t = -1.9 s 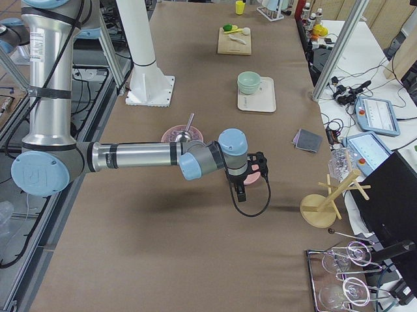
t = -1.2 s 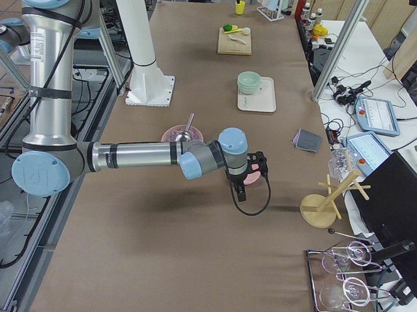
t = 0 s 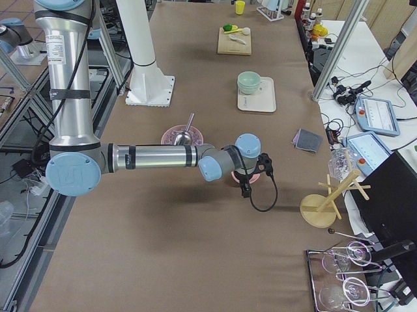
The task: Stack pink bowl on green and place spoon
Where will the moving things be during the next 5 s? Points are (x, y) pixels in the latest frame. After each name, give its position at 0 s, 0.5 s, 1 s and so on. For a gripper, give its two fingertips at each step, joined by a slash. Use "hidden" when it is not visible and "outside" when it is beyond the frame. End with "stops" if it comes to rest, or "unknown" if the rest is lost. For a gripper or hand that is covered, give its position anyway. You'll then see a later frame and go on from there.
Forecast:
small pink bowl: (246, 174) (246, 174) (246, 174) (251, 159) (258, 141) (255, 109) (251, 83) (249, 80) (246, 77) (245, 75) (248, 77)
robot's left gripper: outside/(231, 3) outside/(233, 3) outside/(233, 3) (235, 2)/(233, 5) (238, 7)/(235, 11) (240, 18)/(235, 23) (239, 22)/(234, 28) (239, 24)/(234, 29) (238, 28)/(233, 33) (241, 32)/(236, 37) (240, 35)/(236, 40)
robot's right gripper: (238, 175)/(244, 194) (244, 171)/(249, 188) (246, 175)/(249, 189) (247, 181)/(247, 182) (257, 154)/(257, 155) (251, 107)/(251, 108) (240, 78)/(240, 79) (238, 79)/(238, 79) (239, 81)/(239, 82) (240, 82)/(240, 82) (242, 76)/(239, 84)

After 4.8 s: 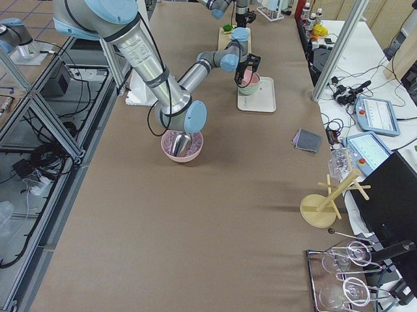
white spoon: hidden hidden (238, 40) (241, 46) (246, 53) hidden hidden hidden hidden (259, 79) (259, 79)
robot's left gripper: (241, 34)/(236, 39) (240, 36)/(236, 40) (238, 40)/(237, 41) (243, 43)/(243, 43) (253, 56)/(252, 56) (262, 65)/(262, 65) (256, 69)/(256, 72) (253, 44)/(252, 50) (247, 9)/(243, 16) (233, 1)/(231, 6) (229, 3)/(226, 7)
robot's right gripper: (241, 79)/(239, 83) (245, 72)/(240, 85) (250, 77)/(245, 90) (255, 85)/(251, 100) (258, 105)/(255, 121) (256, 114)/(254, 131) (255, 118)/(253, 135) (253, 126)/(252, 143) (253, 159)/(257, 178) (251, 176)/(256, 195) (249, 177)/(254, 197)

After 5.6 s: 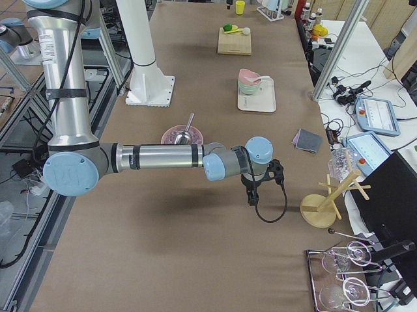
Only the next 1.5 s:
robot's left gripper: (230, 3)/(228, 7) (232, 0)/(230, 5) outside/(230, 3) outside

